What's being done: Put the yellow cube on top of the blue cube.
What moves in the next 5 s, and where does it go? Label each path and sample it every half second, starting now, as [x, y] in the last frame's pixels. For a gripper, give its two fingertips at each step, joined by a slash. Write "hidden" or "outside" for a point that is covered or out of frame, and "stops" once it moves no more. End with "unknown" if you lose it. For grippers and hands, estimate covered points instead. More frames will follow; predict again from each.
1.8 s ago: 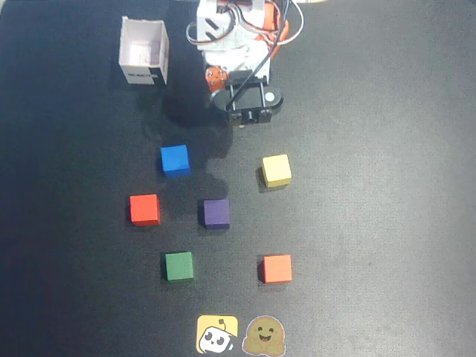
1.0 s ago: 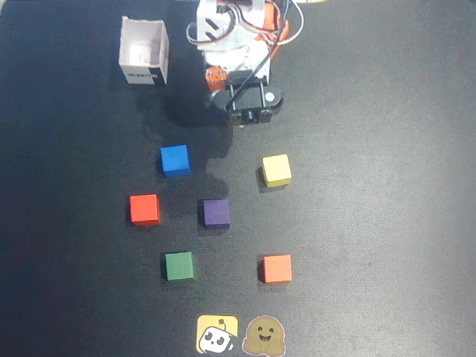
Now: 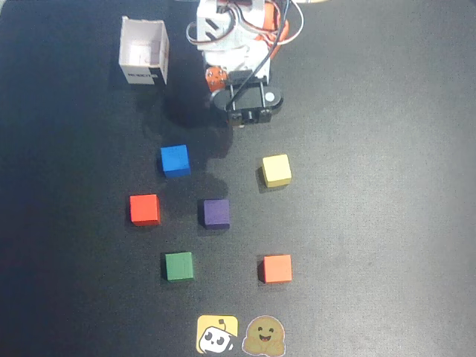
gripper: [238, 122]/[237, 122] [238, 122]/[237, 122] [238, 122]/[237, 122] [238, 122]/[237, 122] [238, 122]/[237, 122] [250, 125]/[239, 125] [270, 139]/[251, 140] [290, 164]/[262, 168] [292, 170]/[264, 174] [290, 170]/[265, 173] [290, 167]/[275, 169]

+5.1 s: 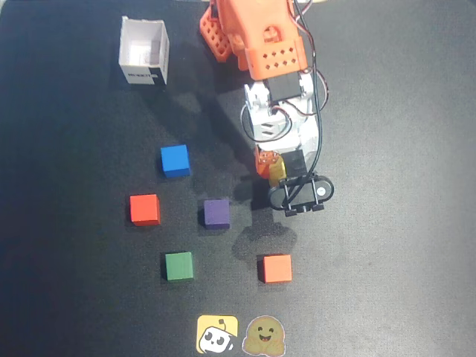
yellow cube: [282, 170] [245, 147] [197, 131] [178, 129] [172, 140] [171, 147] [172, 150] [173, 153] [173, 153] [176, 153] [178, 154]
blue cube: [176, 161] [176, 161] hidden hidden [176, 161] [177, 161] [181, 162] [184, 163] stops
gripper: [290, 167]/[275, 169] [263, 155]/[247, 154] [209, 133]/[194, 127] [190, 130]/[175, 127] [183, 142]/[168, 141] [186, 143]/[171, 142] [186, 147]/[170, 146] [187, 152]/[172, 151] [186, 154]/[171, 153] [193, 151]/[177, 149] [192, 154]/[177, 152]

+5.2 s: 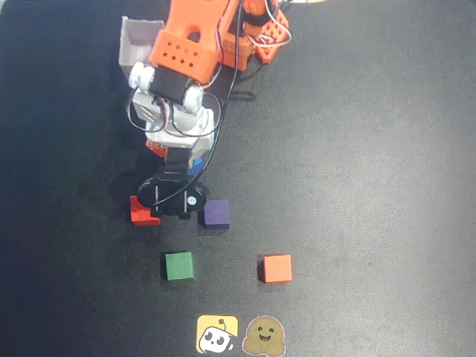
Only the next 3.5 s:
gripper: [193, 154]/[178, 151] [196, 155]/[179, 153] [197, 156]/[174, 152] [198, 155]/[174, 151] [224, 139]/[220, 139] [241, 128]/[240, 128] [246, 125]/[245, 125] [246, 122]/[245, 122]

